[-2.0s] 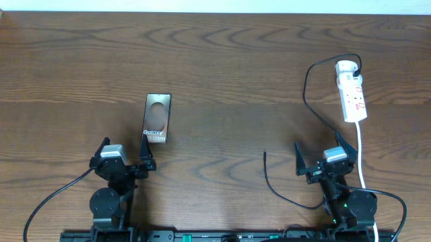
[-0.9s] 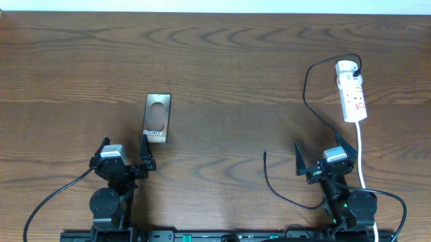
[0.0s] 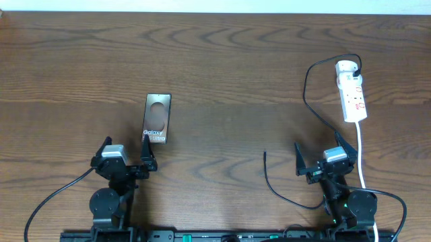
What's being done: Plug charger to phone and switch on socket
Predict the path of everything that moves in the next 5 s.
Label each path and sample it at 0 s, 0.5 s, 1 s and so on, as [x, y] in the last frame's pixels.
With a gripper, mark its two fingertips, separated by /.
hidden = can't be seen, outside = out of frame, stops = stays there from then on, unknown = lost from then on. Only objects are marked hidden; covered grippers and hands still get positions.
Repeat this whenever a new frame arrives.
robot's left gripper: [112, 138]/[147, 137] [118, 141]/[150, 139] [114, 120]/[148, 114] [108, 88]/[145, 81] [109, 77]/[147, 73] [125, 79]/[159, 75] [132, 84]/[163, 83] [140, 95]/[170, 96] [140, 99]/[169, 99] [141, 104]/[170, 104] [142, 108]/[170, 109]

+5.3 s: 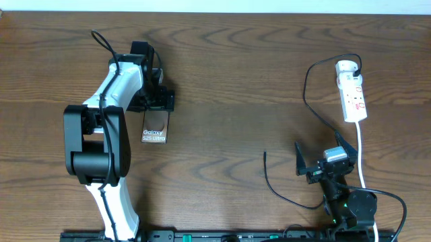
Galaxy smartphone: [157, 118] [157, 118] [157, 118] [157, 118] [157, 118] [157, 118] [157, 118] [157, 118] [157, 118] [157, 118] [154, 105]

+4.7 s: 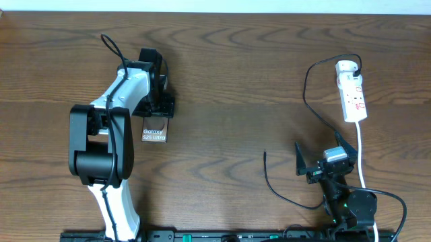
Galaxy smartphone: [157, 118] [152, 97] [154, 78] [154, 64] [143, 57] [146, 56] [140, 71] [128, 104] [127, 114] [130, 118] [131, 119]
robot's left gripper: [147, 114]/[169, 116] [139, 90]/[164, 92] [144, 75]/[170, 69] [144, 71]/[150, 46] [149, 73]/[136, 40] [152, 74]/[138, 40] [140, 80]/[133, 49] [115, 117]/[121, 89] [118, 131]/[129, 106] [117, 127]/[128, 102] [117, 127]/[128, 102]
robot's right gripper: [297, 143]/[333, 133] [297, 143]/[333, 133] [297, 143]/[333, 133] [297, 143]/[333, 133] [297, 143]/[333, 133] [297, 143]/[333, 133] [297, 143]/[333, 133] [297, 143]/[333, 133] [296, 143]/[332, 133] [309, 127]/[350, 117] [287, 68]/[319, 56]

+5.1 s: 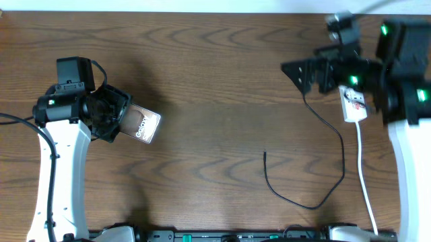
Galaxy smartphone: [131, 119] [133, 118] [137, 113] [141, 105] [144, 99] [147, 101] [149, 102] [151, 102] [152, 102] [154, 102] [156, 101]
robot's left gripper: [117, 127]/[128, 102] [120, 127]/[129, 101] [130, 127]/[132, 99] [134, 121]/[132, 93] [141, 112]/[137, 84] [143, 112]/[139, 84] [144, 115]/[141, 88] [146, 116]/[143, 88] [147, 115]/[142, 88] [151, 116]/[147, 89] [151, 115]/[147, 88]
robot's right gripper: [280, 63]/[308, 51] [246, 65]/[253, 63] [205, 83]/[210, 77] [184, 79]/[195, 75] [181, 76]/[188, 77] [168, 92]/[175, 95] [162, 94]/[169, 96] [159, 94]/[168, 97] [153, 95]/[166, 98] [150, 96]/[164, 99] [149, 92]/[162, 95]

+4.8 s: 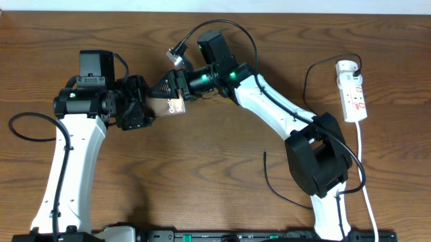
robot's right gripper: [150, 94]/[163, 96] [148, 91]/[160, 94] [148, 92]/[158, 95] [147, 95]/[157, 98] [148, 96]/[155, 98] [149, 98]/[155, 100] [151, 99]/[154, 99] [152, 98]/[154, 99] [153, 98]/[153, 98] [153, 98]/[153, 98] [150, 101]/[151, 101]

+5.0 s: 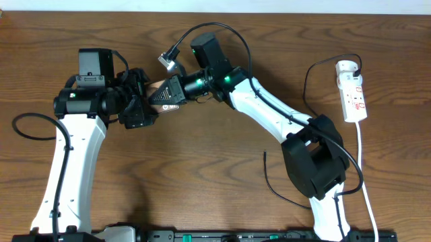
Galaxy smartphone: [152, 98] [152, 98] [157, 94] [176, 75] [188, 61] [189, 52] [175, 49] [166, 46] [163, 43] [160, 42] [155, 43]
robot's left gripper: [155, 113]/[149, 81] [155, 113]/[150, 80] [155, 112]/[151, 80] [157, 108]/[153, 74] [153, 86]/[160, 56] [149, 79]/[159, 52] [150, 73]/[159, 48] [149, 60]/[156, 34] [149, 56]/[153, 30] [149, 51]/[152, 30] [150, 45]/[151, 36]
robot's right gripper: [150, 101]/[151, 101] [150, 101]/[151, 101] [156, 95]/[156, 95] [179, 75]/[179, 75] [194, 61]/[194, 62] [191, 49]/[191, 50] [176, 51]/[176, 52] [170, 46]/[170, 47] [167, 41]/[167, 42] [166, 42]/[166, 42] [160, 45]/[160, 46]

